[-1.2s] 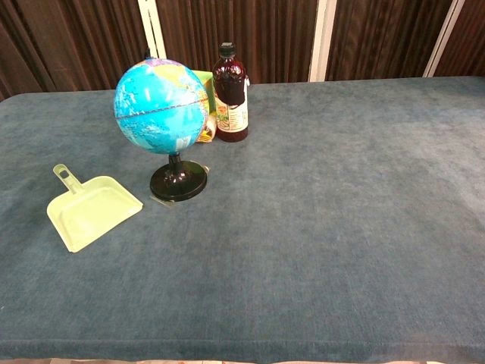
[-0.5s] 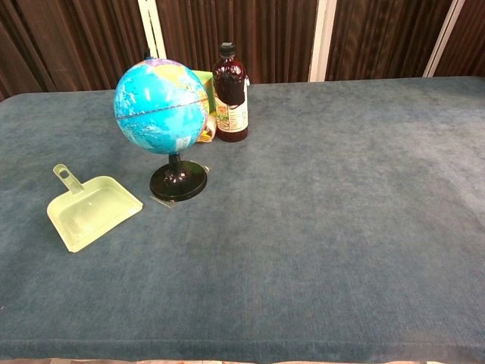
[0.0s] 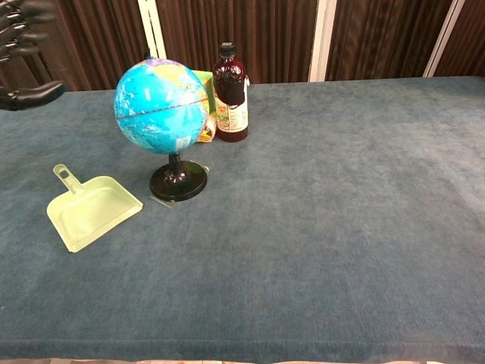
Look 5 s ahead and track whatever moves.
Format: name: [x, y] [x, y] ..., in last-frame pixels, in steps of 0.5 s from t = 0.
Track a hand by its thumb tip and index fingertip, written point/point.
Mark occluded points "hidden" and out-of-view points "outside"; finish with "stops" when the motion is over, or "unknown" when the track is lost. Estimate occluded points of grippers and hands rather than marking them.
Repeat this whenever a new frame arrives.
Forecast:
left robot hand: [64, 85]/[55, 8] [125, 86]/[116, 17] [143, 85]/[132, 22] [139, 88]/[126, 28] [129, 95]/[117, 36] [115, 96]/[103, 43] [83, 78]/[72, 31] [61, 39]/[67, 2] [129, 58]/[121, 9] [158, 77]/[145, 26] [156, 81]/[143, 34]

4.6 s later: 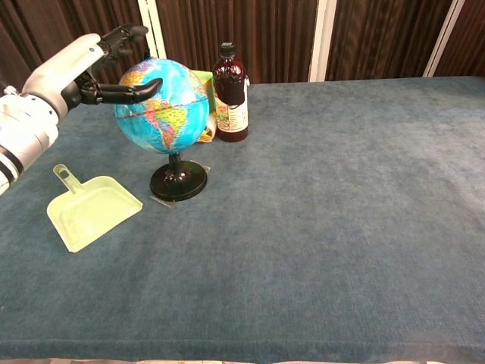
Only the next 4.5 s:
blue globe on black stand: [164, 121] [165, 118] [168, 115] [172, 111] [177, 112] [177, 114] [166, 120] stops
left robot hand: [161, 80]/[148, 30] [155, 82]/[141, 35] [147, 86]/[134, 40] [136, 94]/[121, 49] [131, 98]/[117, 53] [130, 101]/[115, 58] [116, 105]/[106, 59] outside outside outside

